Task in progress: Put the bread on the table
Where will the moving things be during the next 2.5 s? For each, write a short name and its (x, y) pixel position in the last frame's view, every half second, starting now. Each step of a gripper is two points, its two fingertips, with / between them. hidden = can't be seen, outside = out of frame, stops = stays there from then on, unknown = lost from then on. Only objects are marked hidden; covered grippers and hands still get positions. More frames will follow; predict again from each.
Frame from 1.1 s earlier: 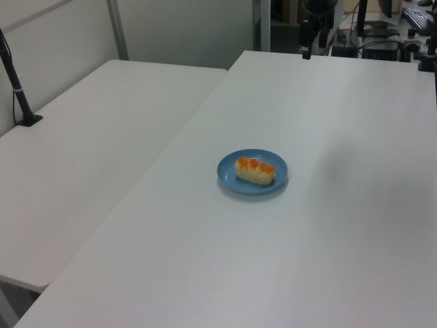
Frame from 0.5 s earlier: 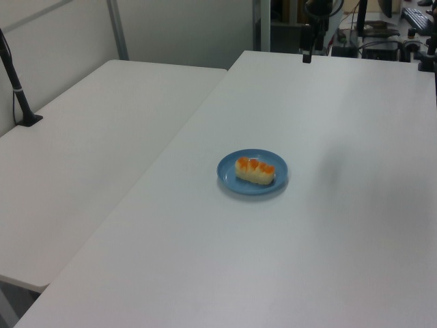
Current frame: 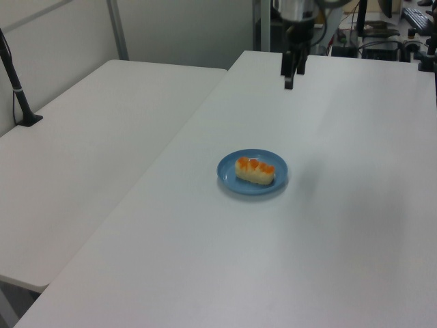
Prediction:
bread loaf with orange top: (255, 171) (255, 171) (250, 173) (266, 144) (308, 118) (329, 126)
gripper: (300, 78)/(288, 91) (270, 140)/(252, 155) (259, 172)/(243, 186) (269, 144)/(263, 153) (314, 109)/(312, 117) (332, 116)/(330, 127)

